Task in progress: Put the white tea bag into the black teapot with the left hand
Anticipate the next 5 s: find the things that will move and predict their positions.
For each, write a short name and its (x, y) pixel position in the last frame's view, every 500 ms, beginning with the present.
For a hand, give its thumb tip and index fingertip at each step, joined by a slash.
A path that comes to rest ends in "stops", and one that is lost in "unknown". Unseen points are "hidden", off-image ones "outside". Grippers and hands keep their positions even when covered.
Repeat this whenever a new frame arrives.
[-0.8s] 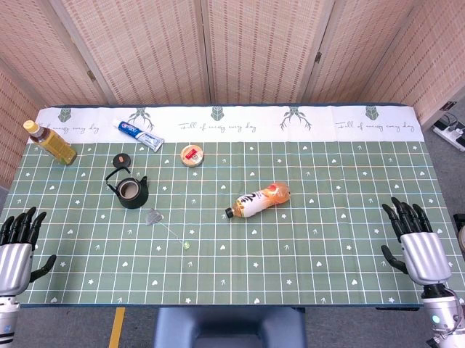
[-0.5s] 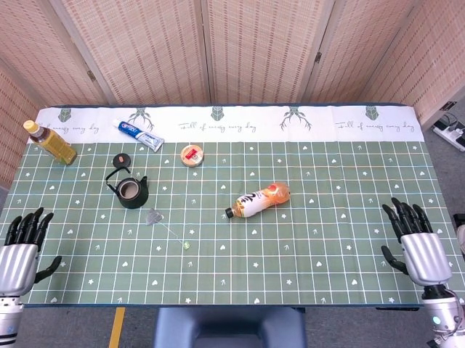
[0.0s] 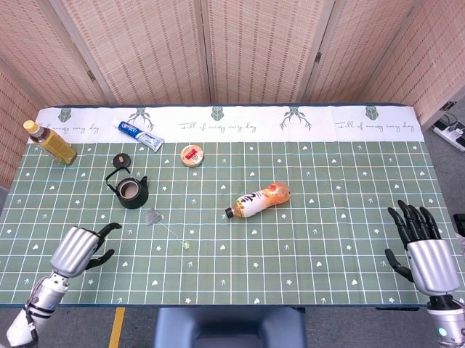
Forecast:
white tea bag with string and tag: (155, 217) (155, 217) (155, 217) (155, 217) (155, 217) (155, 217) hidden (185, 203) (149, 186) (164, 183) (161, 186)
left robot hand: (113, 250)/(121, 226) (150, 250)/(158, 234) (173, 252)/(181, 240) (180, 252)/(188, 242) (183, 249)/(187, 242) (185, 248)/(186, 244) (180, 234)/(180, 230) (162, 197)/(163, 193) (147, 168)/(147, 164) (136, 161)/(136, 156) (127, 161)/(126, 156)
right robot hand: (387, 249)/(389, 208) (404, 262)/(413, 221) (404, 267)/(413, 226) (399, 267)/(405, 226) (398, 268)/(404, 227) (399, 268)/(404, 227) (398, 268)/(403, 227) (397, 265)/(402, 223) (399, 259)/(406, 216) (403, 255)/(410, 212) (405, 254)/(414, 212)

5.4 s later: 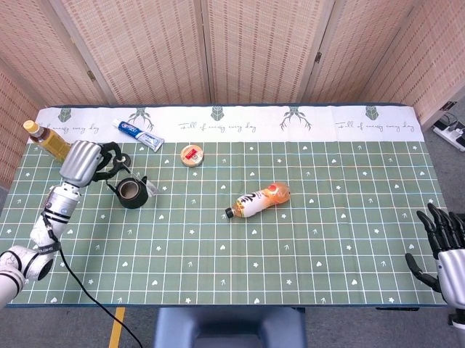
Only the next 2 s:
white tea bag with string and tag: (150, 189) (137, 173) (121, 190) (128, 190) (129, 192)
left robot hand: (121, 162)/(119, 157) (111, 161)/(110, 157) (102, 164)/(102, 160) (118, 186)/(119, 179) (130, 207)/(133, 189)
right robot hand: (408, 254)/(417, 212) (405, 252)/(415, 210) (400, 253)/(408, 211) (398, 256)/(404, 214) (396, 259)/(402, 217)

